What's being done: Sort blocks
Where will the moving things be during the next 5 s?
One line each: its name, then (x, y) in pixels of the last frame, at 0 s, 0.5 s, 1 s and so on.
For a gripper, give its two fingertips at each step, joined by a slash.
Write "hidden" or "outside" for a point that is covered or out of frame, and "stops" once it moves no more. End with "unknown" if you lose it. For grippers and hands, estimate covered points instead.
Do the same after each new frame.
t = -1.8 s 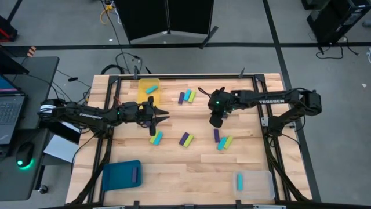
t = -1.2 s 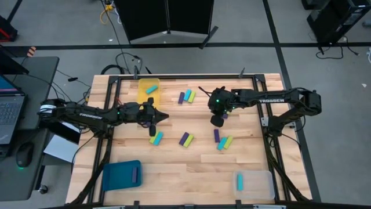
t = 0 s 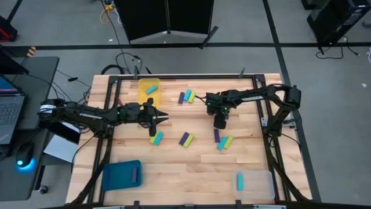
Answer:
purple block: hidden hidden (184, 116) (183, 116) (182, 115) (182, 115) (178, 117) (172, 121) hidden hidden hidden
robot's left gripper: (168, 115)/(169, 118) (169, 114)/(169, 117) (170, 117)/(170, 121) (178, 113)/(178, 122) (186, 113)/(185, 122) (186, 115)/(186, 119) (182, 113)/(182, 117) (167, 126)/(167, 131) (142, 149)/(140, 154) (128, 165)/(125, 169) (129, 169)/(125, 172)
robot's right gripper: (217, 120)/(218, 115) (212, 118)/(213, 114) (183, 118)/(183, 113) (181, 119)/(181, 114) (181, 118)/(181, 113) (181, 117)/(181, 112) (181, 112)/(183, 104) (183, 106)/(185, 99) (184, 107)/(186, 100) (184, 110)/(186, 104) (184, 113)/(185, 106)

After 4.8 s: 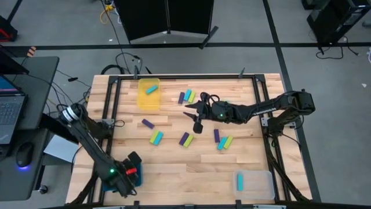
robot's left gripper: (128, 168)/(125, 171) (129, 169)/(125, 171) (130, 169)/(126, 169) (133, 170)/(126, 171) (133, 163)/(126, 165) (141, 166)/(141, 166) (144, 166)/(144, 166) (147, 161)/(147, 161) (161, 150)/(161, 150) (171, 136)/(171, 137) (176, 128)/(176, 129)
robot's right gripper: (183, 112)/(185, 106) (184, 113)/(185, 107) (184, 113)/(185, 107) (184, 113)/(185, 107) (184, 113)/(185, 107) (185, 110)/(185, 110) (185, 111)/(185, 110) (185, 113)/(185, 112) (187, 115)/(187, 115) stops

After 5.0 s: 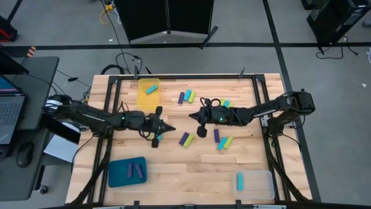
robot's left gripper: (176, 128)/(176, 129) (179, 120)/(179, 120) (180, 117)/(180, 117) (179, 114)/(179, 115) (177, 107)/(177, 108) stops
robot's right gripper: (189, 115)/(189, 115) (189, 112)/(190, 112) (189, 112)/(190, 112) (190, 108)/(190, 107) (191, 104)/(191, 103) (191, 104)/(192, 103) (191, 104)/(192, 103) (191, 104)/(192, 103) (192, 103)/(192, 103) (194, 105)/(194, 104) (198, 104)/(199, 104)

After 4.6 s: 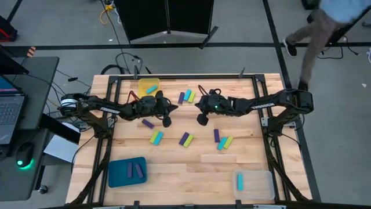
robot's left gripper: (178, 107)/(178, 107) (178, 107)/(178, 108) (177, 108)/(177, 108) (177, 108)/(177, 108) (177, 108)/(177, 108) (177, 108)/(177, 108) (177, 108)/(177, 109) (175, 104)/(175, 105) (165, 89)/(165, 89) (172, 91)/(172, 91) (172, 95)/(172, 95)
robot's right gripper: (195, 105)/(195, 105) (201, 104)/(201, 103) (216, 99)/(216, 98) (220, 101)/(220, 100) (221, 102)/(221, 102) (220, 103)/(220, 103) (220, 104)/(221, 104) (220, 104)/(221, 104) (219, 107)/(219, 107) (222, 129)/(222, 129) (237, 174)/(237, 173)

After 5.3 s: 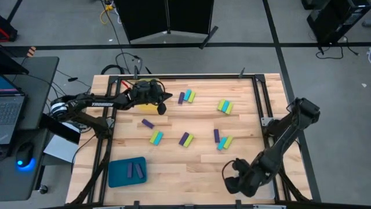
cyan block: hidden hidden hidden hidden hidden hidden hidden (189, 98) (183, 97) stops
robot's left gripper: (172, 95)/(172, 95) (172, 95)/(172, 95) (172, 95)/(172, 95) (172, 94)/(172, 95) (172, 95)/(172, 95) (173, 94)/(173, 94) (177, 99)/(177, 99) (179, 100)/(179, 100) (180, 97)/(180, 101) (183, 96)/(182, 101) (183, 97)/(183, 99)
robot's right gripper: (239, 190)/(241, 190) (239, 186)/(245, 186) (239, 182)/(245, 182) (243, 183)/(249, 182) (247, 184)/(250, 184) (247, 184)/(249, 183) (228, 136)/(229, 135) (194, 104)/(194, 102) (183, 98)/(183, 96) stops

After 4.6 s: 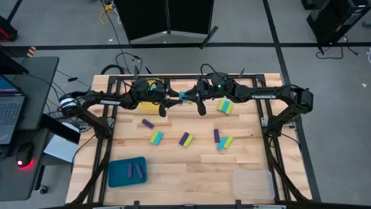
cyan block: (182, 96) (181, 94) (180, 93) (161, 90) (153, 89) (153, 91) hidden hidden hidden (151, 98) (151, 98)
robot's left gripper: (183, 96)/(183, 101) (183, 97)/(183, 99) (182, 94)/(182, 96) (160, 91)/(160, 93) (148, 93)/(150, 95) (147, 95)/(148, 97) (150, 97)/(151, 99) (152, 92)/(154, 95) (157, 89)/(158, 90) (166, 88)/(166, 89) (172, 90)/(173, 91)
robot's right gripper: (182, 97)/(182, 95) (182, 96)/(182, 94) (185, 91)/(186, 83) (197, 88)/(198, 84) (199, 93)/(199, 92) (199, 93)/(199, 93) (198, 95)/(198, 95) (197, 98)/(197, 98) (201, 102)/(201, 102) stops

